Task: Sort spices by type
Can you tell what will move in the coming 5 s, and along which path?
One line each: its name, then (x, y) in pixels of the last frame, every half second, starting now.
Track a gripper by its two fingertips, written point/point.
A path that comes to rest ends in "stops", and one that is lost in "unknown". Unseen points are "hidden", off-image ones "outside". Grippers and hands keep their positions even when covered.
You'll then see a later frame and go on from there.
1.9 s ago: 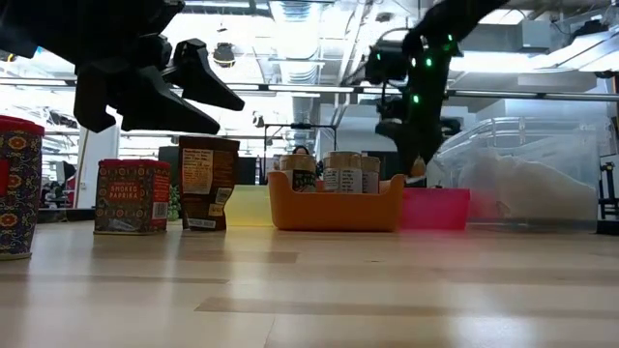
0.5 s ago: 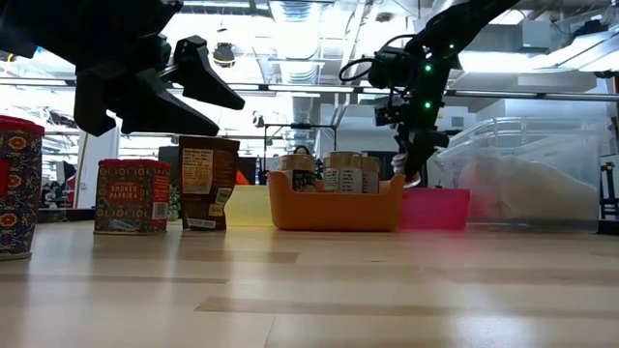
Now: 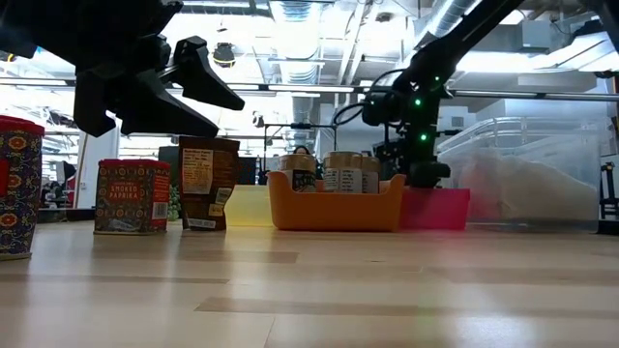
robot's left gripper: (241, 105)/(219, 130) (239, 110)/(215, 136) (239, 110)/(215, 136) (236, 115)/(217, 139) (226, 97)/(209, 109) (211, 132)/(201, 136) (196, 95)/(179, 87) (145, 95)/(105, 74) (138, 119)/(102, 106) (146, 150)/(118, 158) (148, 165)/(121, 167)
robot's right gripper: (413, 211)/(407, 205) (411, 214)/(406, 207) (410, 214)/(405, 207) (406, 194)/(402, 188) (386, 132)/(389, 133) (331, 78)/(339, 92) (321, 65)/(339, 77) (315, 57)/(334, 71) (312, 51)/(332, 66) stops

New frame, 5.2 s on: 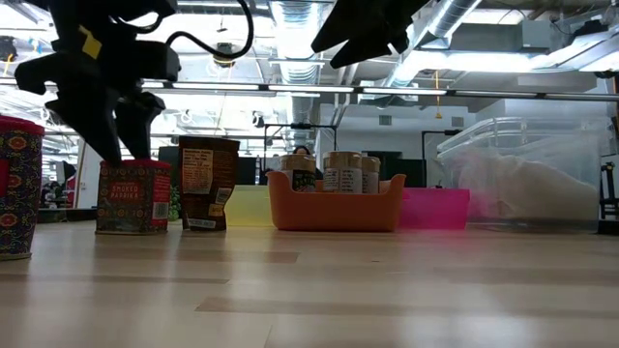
red smoked paprika tin: (133, 196) (131, 196) (149, 183) (201, 152) (261, 132) (288, 180) (285, 200) stops
robot's left gripper: (146, 165)/(121, 165) (144, 193)/(117, 196) (177, 168)/(157, 167) (237, 131)/(225, 121) (280, 120)/(274, 109) (314, 161)/(305, 158) (305, 140)/(295, 135) (253, 90)/(242, 81) (203, 100)/(182, 93) (198, 117)/(176, 115) (201, 114)/(180, 110)
robot's right gripper: (312, 50)/(331, 66) (311, 47)/(330, 63) (328, 44)/(345, 59) (349, 80)/(363, 86) (376, 96)/(390, 101) (381, 96)/(395, 103) (378, 90)/(392, 99) (328, 89)/(343, 100) (265, 137)/(286, 139) (282, 163)/(299, 163) (272, 129)/(290, 135)

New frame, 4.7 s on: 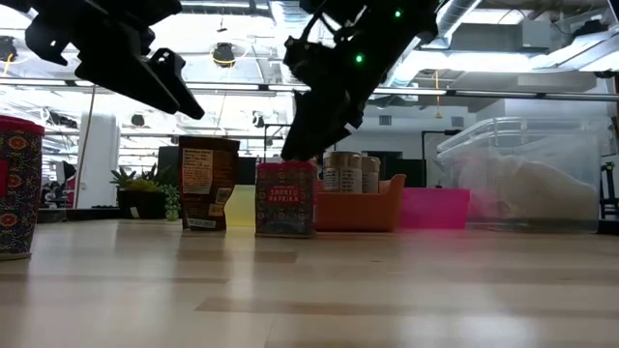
red smoked paprika tin: (285, 200) (285, 200) (284, 200) (287, 193) (320, 162) (343, 151) (356, 161) hidden hidden hidden hidden
robot's left gripper: (202, 113)/(180, 109) (202, 113)/(180, 109) (199, 116)/(178, 111) (203, 112)/(184, 105) (222, 110)/(208, 103) (213, 135)/(192, 145) (219, 142)/(187, 153) (220, 133)/(182, 141) (179, 35)/(140, 21) (164, 44)/(123, 28) (164, 44)/(123, 29)
robot's right gripper: (283, 158)/(300, 159) (271, 140)/(288, 146) (275, 187)/(290, 183) (281, 177)/(293, 176) (308, 64)/(327, 68) (334, 142)/(352, 141) (342, 151)/(360, 153) (351, 165)/(367, 162) (339, 178)/(348, 170) (340, 181)/(349, 174) (342, 182)/(352, 175)

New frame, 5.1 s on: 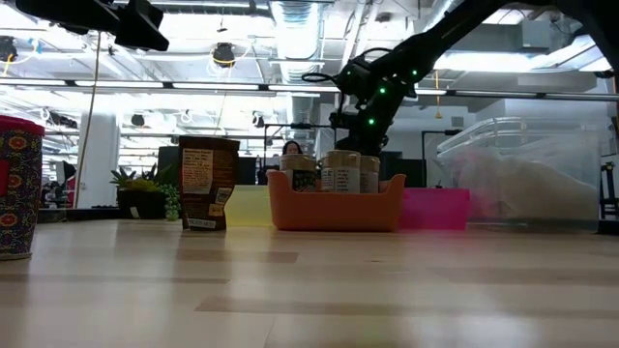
red smoked paprika tin: (8, 188) (8, 188) (8, 188) (8, 188) (74, 190) (174, 195) (174, 195) (174, 195) (192, 179) (210, 164) (286, 110)
robot's left gripper: (164, 44)/(123, 29) (161, 57)/(124, 41) (81, 43)/outside (25, 104)/outside (140, 132)/(83, 131) (191, 46)/(162, 40) (157, 23)/outside (151, 32)/(124, 10) (148, 42)/(121, 24) stops
robot's right gripper: (342, 180)/(352, 173) (302, 96)/(311, 97) (262, 72)/(275, 77) (294, 98)/(311, 92) (294, 94)/(311, 88) (281, 74)/(295, 75) (199, 79)/(214, 88) (161, 134)/(171, 137) (173, 171)/(174, 167) (200, 165)/(201, 163) (287, 81)/(289, 80)

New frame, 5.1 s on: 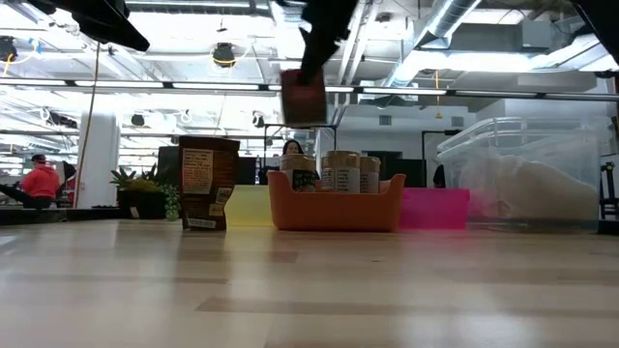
red smoked paprika tin: (304, 98) (346, 141) (351, 159) (351, 167) hidden hidden hidden hidden hidden hidden hidden
brown spice pouch: (207, 183) (207, 183) (207, 183) (207, 183) (207, 183) (207, 183) (207, 183) (207, 183) (208, 183) (216, 172) (244, 134)
robot's left gripper: (146, 44)/(121, 23) (142, 52)/(118, 32) (143, 52)/(118, 32) (145, 47)/(120, 27) (145, 47)/(120, 27) (144, 48)/(120, 27) (153, 85)/(132, 77) (207, 100)/(197, 94) (219, 159)/(213, 159) (222, 162)/(222, 162) (252, 112)/(252, 112)
robot's right gripper: (300, 85)/(304, 82) (339, 131)/(348, 124) (342, 148)/(352, 145) (344, 157)/(355, 154) (342, 167)/(352, 163) (341, 163)/(356, 157) (316, 112)/(330, 113) (295, 79)/(312, 87) (304, 66)/(323, 67) (309, 63)/(329, 62) (323, 77)/(343, 73)

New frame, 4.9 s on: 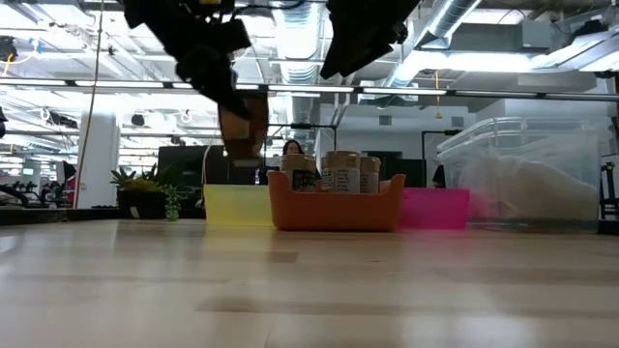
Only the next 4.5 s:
brown spice pouch: (244, 128) (247, 158) (248, 172) (249, 187) stops
robot's left gripper: (248, 118)/(248, 118) (250, 145)/(250, 145) (253, 181)/(253, 182) (251, 146)/(253, 148) (222, 119)/(221, 116) (189, 100)/(185, 95) (169, 113)/(163, 107) (157, 135)/(148, 130) (162, 124)/(153, 120) (159, 130)/(150, 126)
robot's right gripper: (322, 77)/(342, 74) (323, 77)/(343, 73) (324, 77)/(344, 73) (349, 96)/(366, 93) (398, 89)/(407, 99) (444, 83)/(445, 97) (475, 78)/(469, 96) (493, 58)/(480, 83) (493, 58)/(480, 83) (492, 63)/(480, 80)

